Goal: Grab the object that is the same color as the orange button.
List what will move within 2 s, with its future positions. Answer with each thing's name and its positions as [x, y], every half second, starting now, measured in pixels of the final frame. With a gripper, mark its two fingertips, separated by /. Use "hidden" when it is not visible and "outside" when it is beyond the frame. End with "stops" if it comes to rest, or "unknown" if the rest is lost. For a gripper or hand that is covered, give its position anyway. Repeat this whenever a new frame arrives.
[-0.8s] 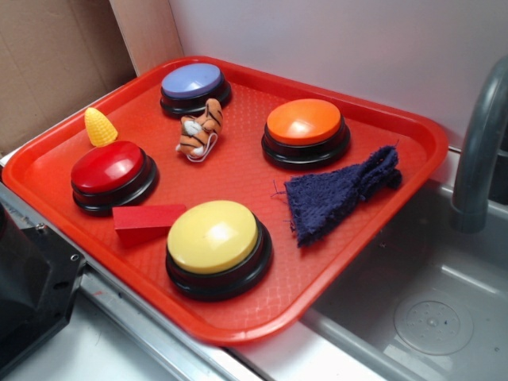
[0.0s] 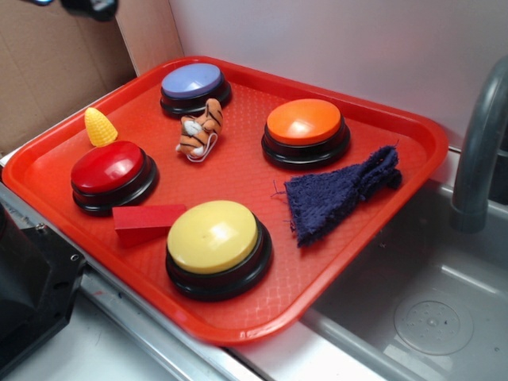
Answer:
robot's right gripper: [61, 8]/[108, 20] [144, 63]/[189, 81] [184, 131]/[223, 153] [197, 144]/[228, 159] [174, 121]/[200, 131]

